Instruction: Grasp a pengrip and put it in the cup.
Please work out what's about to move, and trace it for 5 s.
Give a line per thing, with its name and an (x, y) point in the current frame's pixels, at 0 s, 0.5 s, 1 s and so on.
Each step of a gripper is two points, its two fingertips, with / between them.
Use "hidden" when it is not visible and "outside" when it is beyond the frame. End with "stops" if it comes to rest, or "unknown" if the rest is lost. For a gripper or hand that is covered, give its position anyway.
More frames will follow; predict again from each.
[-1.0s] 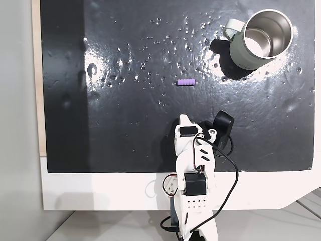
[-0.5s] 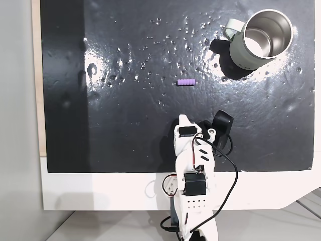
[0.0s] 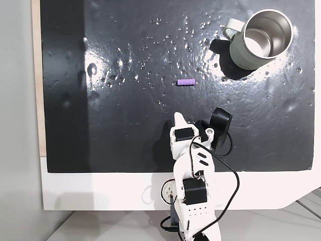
purple pen grip: (186, 82) (186, 82) (186, 82) (186, 82) hidden hidden hidden hidden (186, 73) (205, 70) (262, 61)
gripper: (182, 115)/(182, 115) (179, 112)/(179, 112) (189, 101)/(191, 85) (189, 93)/(192, 75) (188, 90)/(190, 73) (188, 89)/(191, 75) (189, 88)/(190, 86) (190, 81)/(190, 80) (189, 77)/(190, 76) (203, 74)/(204, 73) (266, 62)/(266, 60)

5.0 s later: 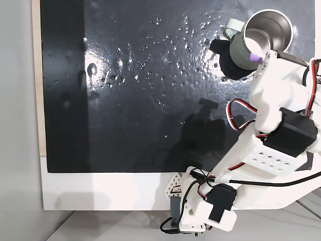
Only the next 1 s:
purple pen grip: (262, 61) (282, 36) (278, 27)
gripper: (266, 62)/(266, 60) (286, 37)/(287, 36) (280, 25)/(281, 24)

